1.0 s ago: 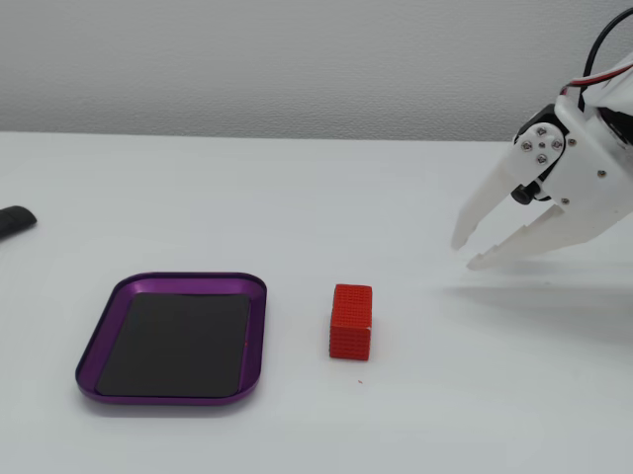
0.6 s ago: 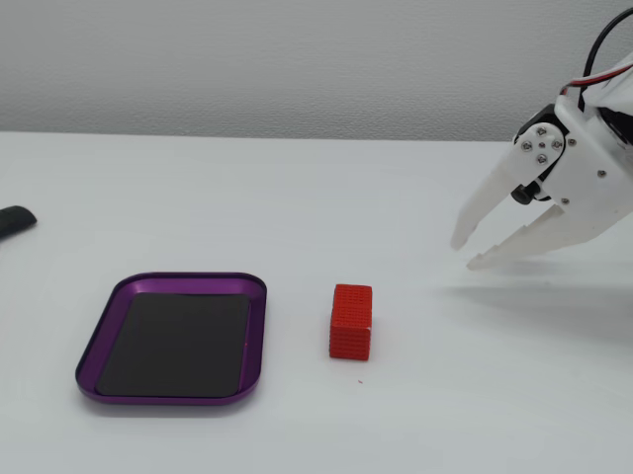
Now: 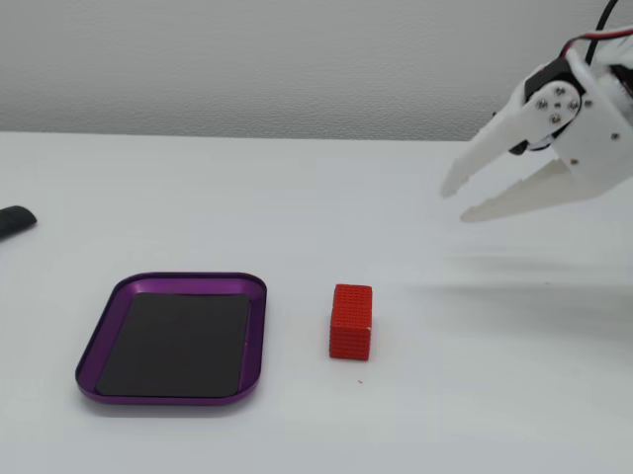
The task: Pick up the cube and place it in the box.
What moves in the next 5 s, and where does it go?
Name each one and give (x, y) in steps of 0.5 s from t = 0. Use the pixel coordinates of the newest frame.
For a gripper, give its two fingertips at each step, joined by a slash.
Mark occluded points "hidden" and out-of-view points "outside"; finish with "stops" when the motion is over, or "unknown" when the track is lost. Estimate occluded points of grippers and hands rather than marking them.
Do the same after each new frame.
white robot gripper: (444, 196)/(462, 219) (431, 199)/(508, 212) (323, 217)/(427, 237) (305, 256)/(408, 284) (307, 282)/(411, 310) (308, 279)/(411, 309) (368, 254)/(464, 267) (337, 259)/(438, 273) (313, 268)/(416, 287) (299, 279)/(401, 306) (299, 294)/(401, 324)

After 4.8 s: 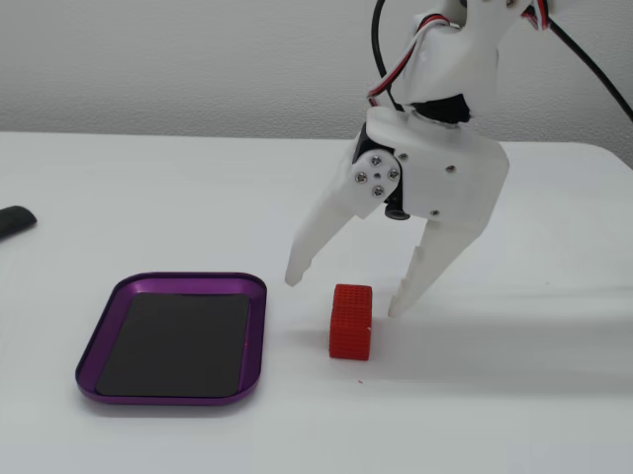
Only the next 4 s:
red block: (351, 321) (351, 321) (387, 324) (343, 265) (266, 285) (195, 310) (159, 344) stops
white robot gripper: (291, 284)/(392, 315) (312, 309)/(414, 337) (355, 325)/(413, 334) (313, 274)/(368, 284) (234, 294)/(289, 309) (170, 305)/(232, 323) (187, 224)/(274, 245) (301, 19)/(362, 57) (399, 117)/(450, 184)

